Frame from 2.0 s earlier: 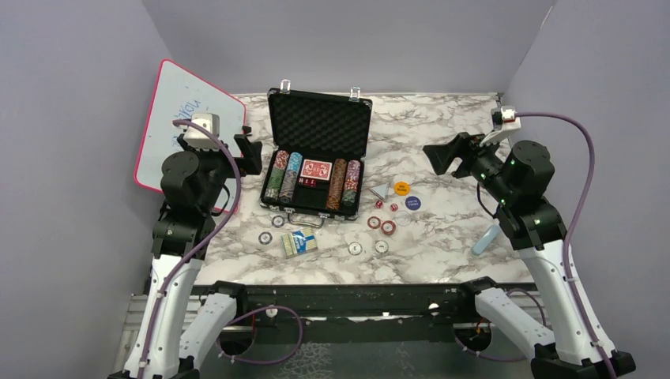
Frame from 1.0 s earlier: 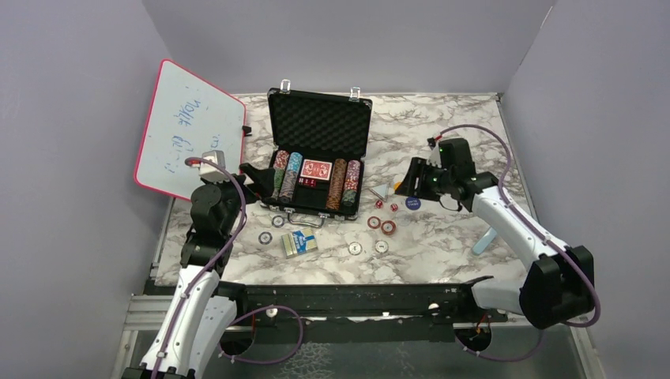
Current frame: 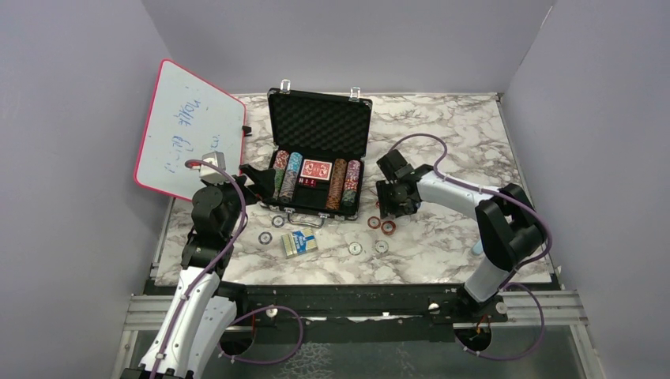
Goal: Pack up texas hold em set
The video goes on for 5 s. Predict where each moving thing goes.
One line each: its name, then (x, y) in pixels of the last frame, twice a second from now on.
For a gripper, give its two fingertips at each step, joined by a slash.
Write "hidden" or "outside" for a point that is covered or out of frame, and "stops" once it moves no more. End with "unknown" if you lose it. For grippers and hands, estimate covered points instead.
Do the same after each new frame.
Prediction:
robot's left gripper: (246, 175)/(273, 169) (246, 175)/(273, 169) (246, 175)/(273, 169) (246, 175)/(273, 169) (246, 174)/(273, 169) (230, 181)/(258, 171) (223, 187)/(250, 173) (224, 186)/(251, 173) stops
robot's right gripper: (383, 216)/(396, 215) (388, 207)/(402, 205) (388, 208)/(395, 206) (387, 206)/(392, 205) (386, 199)/(389, 198) (336, 176)/(340, 176) (317, 176)/(321, 177) (318, 182)/(321, 182) stops

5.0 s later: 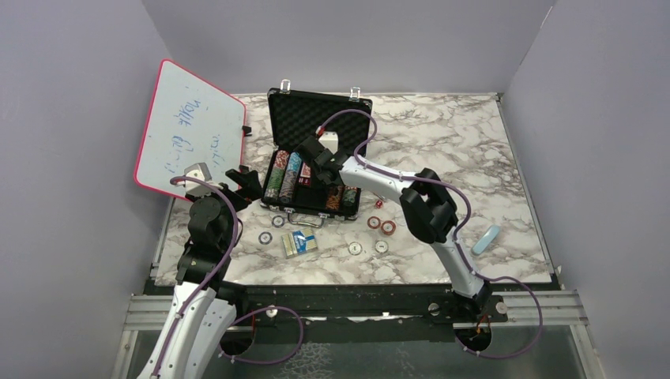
robot's right gripper: (316, 183)/(325, 183) (312, 177)/(324, 177) (310, 176)/(322, 175) (305, 183)/(320, 180) (304, 185)/(318, 181) (304, 186)/(321, 180) (308, 188)/(318, 180) (306, 185)/(317, 176) (300, 184)/(309, 175) (302, 188)/(310, 180) (300, 190)/(312, 180)

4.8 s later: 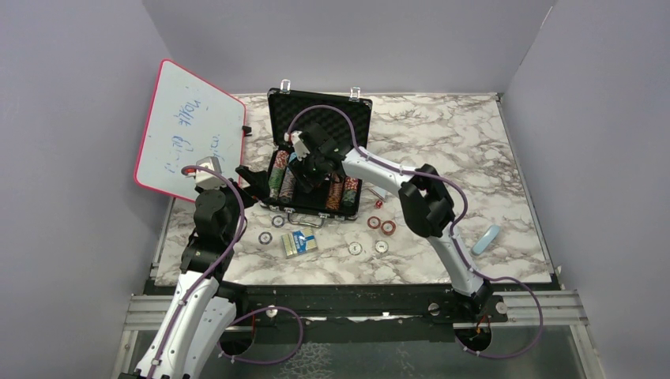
robot's right gripper: (301, 190)/(311, 180) (297, 187)/(311, 175) (307, 177)/(313, 173) (311, 180)/(313, 179) (312, 180)/(315, 179) (312, 179)/(316, 177) (307, 181)/(318, 174) (304, 184)/(310, 179) (304, 185)/(311, 179) stops

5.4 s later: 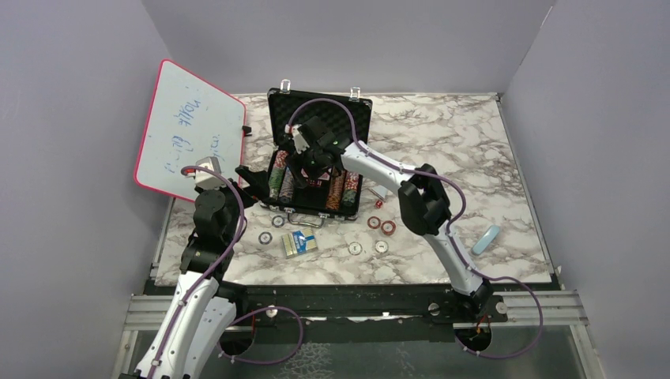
red die: (379, 204) (379, 204) (379, 204) (379, 204) (379, 204) (379, 204) hidden hidden hidden hidden (323, 184)
robot's right gripper: (297, 186)/(313, 174) (310, 171)/(326, 163) (372, 194)/(386, 193) (375, 198)/(390, 205) (377, 200)/(386, 205) (378, 202)/(382, 204) (338, 178)/(342, 178) (321, 177)/(325, 177) (323, 183)/(327, 183) (322, 183)/(326, 183) (318, 182)/(328, 181)

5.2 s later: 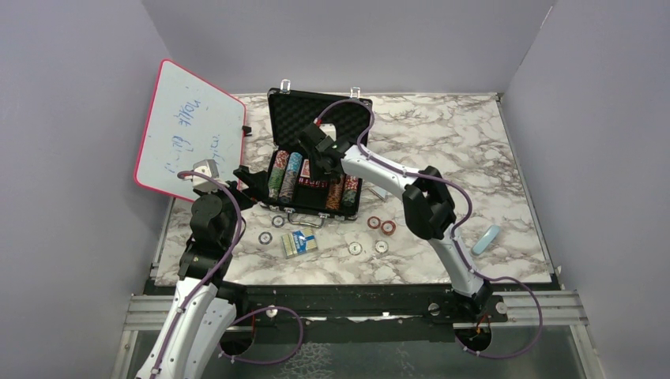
robot's left gripper: (236, 180)/(263, 171) (236, 180)/(263, 171) (236, 180)/(263, 171) (236, 180)/(263, 171) (236, 180)/(263, 171) (236, 180)/(263, 171) (237, 180)/(264, 171) (229, 184)/(257, 172) (213, 156)/(245, 143) (225, 158)/(255, 146) (233, 170)/(263, 158)
robot's right gripper: (316, 179)/(327, 178) (312, 184)/(323, 180) (308, 187)/(325, 178) (320, 172)/(325, 169) (325, 179)/(328, 178) (324, 183)/(327, 182) (321, 174)/(328, 172) (318, 221)/(333, 207) (296, 254)/(295, 228) (296, 256)/(290, 233) (300, 257)/(295, 239)

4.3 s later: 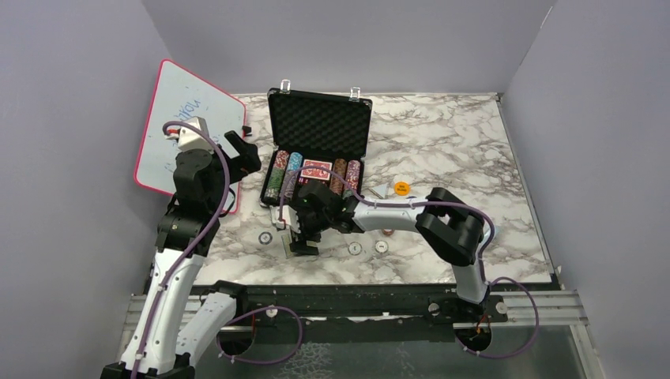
blue and yellow card box: (299, 243) (307, 247) (314, 252) (307, 225) (311, 219) (316, 208) (312, 195) stops
robot's left gripper: (222, 158)/(253, 145) (228, 164)/(258, 151) (241, 180)/(270, 168) (289, 220)/(307, 214) (300, 224)/(304, 222) (304, 207)/(306, 206) (299, 183)/(302, 183) (303, 190)/(306, 189) (301, 194)/(310, 191) (289, 182)/(302, 179) (298, 192)/(304, 191)
robot's right gripper: (294, 255)/(290, 230) (299, 258)/(294, 238) (314, 264)/(311, 246) (300, 235)/(305, 215) (303, 234)/(308, 214) (306, 228)/(319, 200) (346, 195)/(369, 188) (351, 198)/(375, 192) (353, 200)/(377, 194) (353, 205)/(377, 197) (353, 207)/(377, 198)

